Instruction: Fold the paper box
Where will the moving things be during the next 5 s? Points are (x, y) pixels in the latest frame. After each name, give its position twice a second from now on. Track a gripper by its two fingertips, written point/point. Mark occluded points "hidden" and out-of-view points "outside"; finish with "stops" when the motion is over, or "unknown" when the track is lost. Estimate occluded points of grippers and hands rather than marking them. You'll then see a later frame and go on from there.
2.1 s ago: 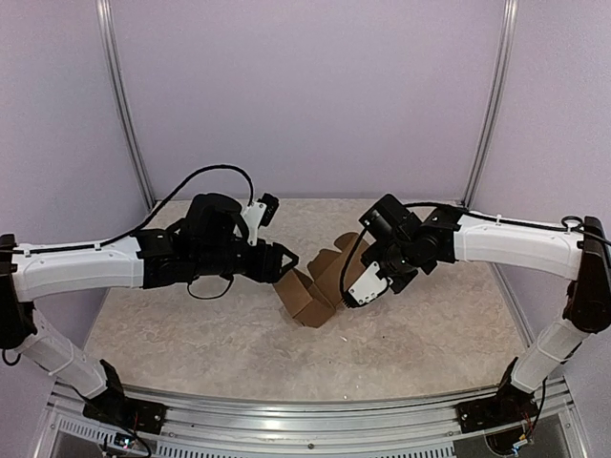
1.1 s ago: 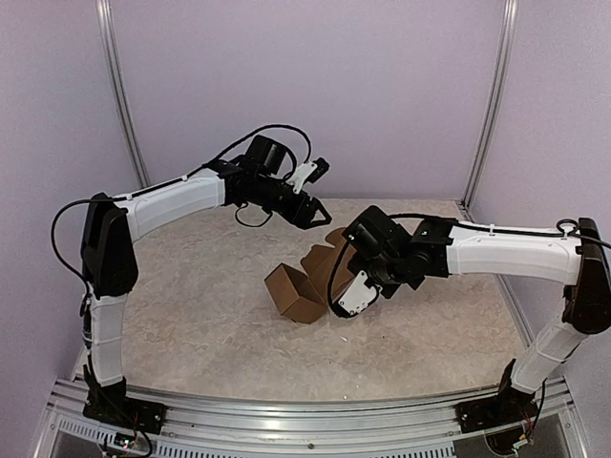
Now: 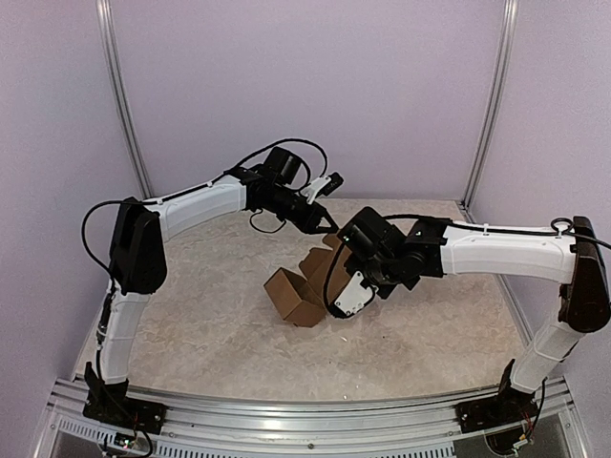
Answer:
brown cardboard box: (312, 281) (324, 281) (342, 297) (338, 308) (334, 317) (333, 319) (332, 319) (333, 326) (335, 334) stops
robot's left gripper: (336, 231)/(337, 231) (325, 227)/(325, 227) (319, 242)/(319, 242) (325, 255)/(326, 255) (286, 264)/(301, 281) (288, 299)/(303, 316) (302, 282)/(315, 298) (320, 291)/(326, 299) (325, 303)/(337, 315) (307, 319)/(323, 332) (314, 324)/(329, 341)
robot's right gripper: (364, 273)/(358, 268) (403, 197)/(398, 167) (398, 267)/(398, 242) (374, 307)/(369, 284) (366, 322)/(359, 297) (363, 325)/(357, 301) (362, 327)/(356, 303) (359, 319)/(355, 297) (362, 333)/(355, 310) (365, 337)/(358, 314) (366, 339)/(360, 316)

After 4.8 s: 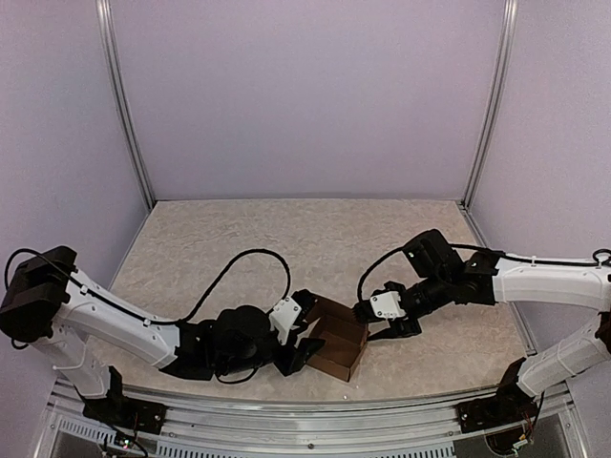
brown cardboard box: (336, 337) (336, 337) (337, 337) (340, 340) (343, 343) (343, 344) (347, 346) (344, 355) stops
robot's left gripper: (307, 326)/(324, 342) (298, 333)/(317, 354) (293, 306)/(312, 326) (329, 311)/(338, 321) (328, 320)/(337, 328) (331, 319)/(340, 327) (305, 345)/(316, 357) (255, 338)/(275, 351) (281, 316)/(305, 326) (272, 327)/(296, 336) (268, 334)/(292, 344)
robot's right gripper: (366, 339)/(359, 316) (367, 339)/(360, 317) (367, 341)/(360, 317) (367, 341)/(360, 317) (372, 347)/(363, 323) (373, 346)/(365, 321) (377, 353)/(366, 326) (373, 375)/(358, 350) (376, 355)/(363, 326) (372, 323)/(372, 323) (374, 334)/(374, 334)

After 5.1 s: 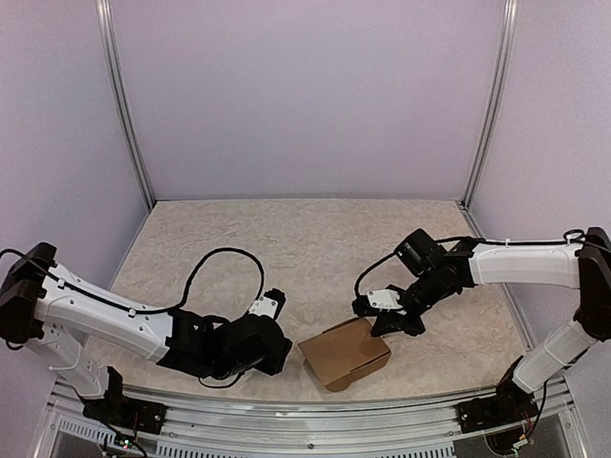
brown cardboard box: (344, 353) (343, 337) (344, 328) (342, 328) (338, 332) (333, 339) stops
robot's left gripper: (267, 336)/(291, 345) (255, 342)/(278, 352) (295, 332)/(315, 344) (255, 329)/(280, 334) (273, 322)/(296, 325) (251, 307)/(273, 305) (264, 308)/(286, 308) (276, 311)/(299, 317) (281, 310)/(305, 320) (327, 335)/(340, 366) (335, 338)/(343, 367)
robot's right gripper: (374, 334)/(374, 333) (391, 328)/(390, 327) (395, 313)/(394, 311) (367, 315)/(367, 313) (374, 323)/(374, 320) (349, 327)/(348, 324) (353, 314)/(352, 307) (349, 311)/(349, 306) (351, 305)/(351, 302) (355, 291)/(355, 284) (351, 312)/(351, 308)

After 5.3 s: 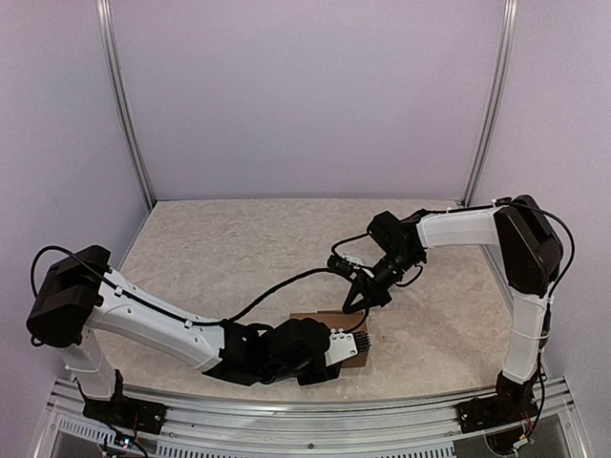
brown cardboard box: (328, 339) (332, 331) (335, 328) (345, 324) (350, 317) (353, 311) (353, 311) (350, 321) (351, 327) stops
robot's left gripper: (332, 334)/(340, 362) (328, 312)/(341, 345) (330, 310)/(338, 344) (349, 302)/(353, 335) (346, 276)/(350, 307) (344, 277)/(350, 308) (315, 307)/(331, 332) (315, 284)/(334, 304) (293, 314)/(313, 336) (262, 216)/(286, 229) (324, 216)/(336, 226)
robot's right gripper: (345, 312)/(345, 312) (349, 316)/(349, 316) (351, 319)/(351, 318) (352, 322)/(352, 321) (365, 317)/(365, 316) (380, 296)/(381, 295) (368, 283)/(369, 280) (351, 305)/(351, 302) (354, 311)/(355, 308) (387, 286)/(387, 279) (376, 367)/(373, 362)

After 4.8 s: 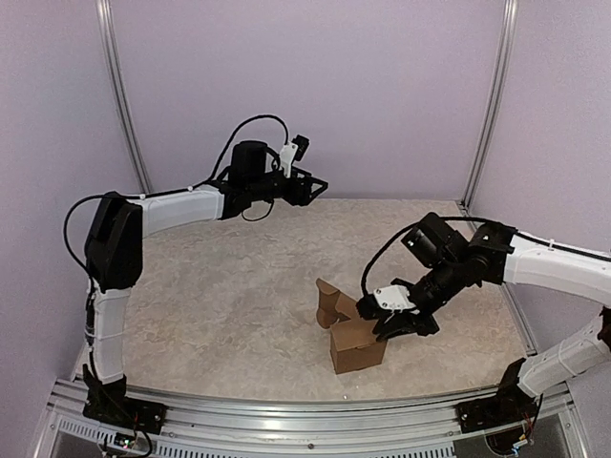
brown cardboard box: (351, 330) (351, 330) (329, 322) (324, 319) (316, 308) (304, 282) (298, 278) (292, 277) (273, 277) (263, 283) (267, 287)
robot's left gripper: (311, 178)/(327, 188) (333, 269)/(339, 280) (330, 302)/(334, 312) (339, 293)/(348, 301) (325, 288)/(338, 289) (291, 269)/(305, 265) (257, 264)/(274, 262) (260, 252)/(277, 252) (201, 269)/(219, 266) (209, 248)/(228, 245) (271, 253)/(288, 260)
robot's right gripper: (378, 338)/(376, 332) (367, 361)/(365, 358) (363, 330)/(362, 326) (350, 323)/(349, 318) (336, 315)/(335, 311) (323, 284)/(324, 281) (318, 276)/(318, 273) (313, 270)/(313, 267) (267, 253)/(269, 246) (290, 256)/(292, 247) (338, 284)/(340, 276)

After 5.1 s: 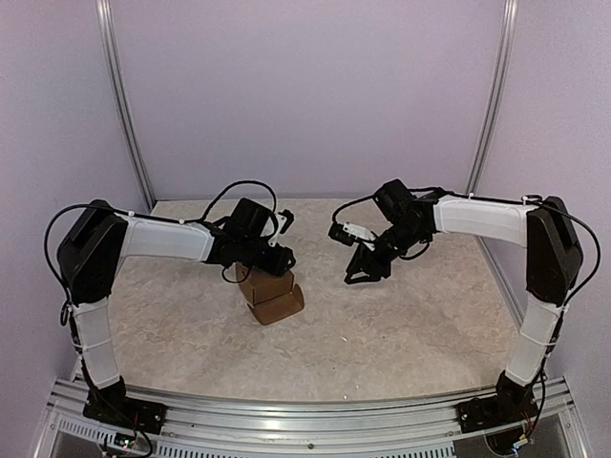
brown cardboard box: (268, 288) (294, 321) (306, 331) (318, 340) (327, 346) (329, 346) (331, 347) (335, 347) (341, 333) stops
robot's left gripper: (277, 256)/(294, 265) (307, 281)/(323, 295) (275, 274)/(297, 285) (289, 294)/(309, 306) (316, 308)/(330, 327) (302, 294)/(322, 314) (282, 353)/(305, 363) (293, 342)/(312, 353) (304, 307)/(318, 322) (275, 306)/(290, 322) (289, 316)/(299, 327)
robot's right gripper: (347, 281)/(349, 272) (365, 276)/(366, 266) (364, 278)/(366, 266) (363, 282)/(365, 271) (361, 294)/(364, 275) (345, 315)/(346, 296) (342, 324)/(346, 309) (349, 326)/(354, 311) (366, 302)/(372, 283) (361, 298)/(359, 259) (358, 351)/(348, 316)

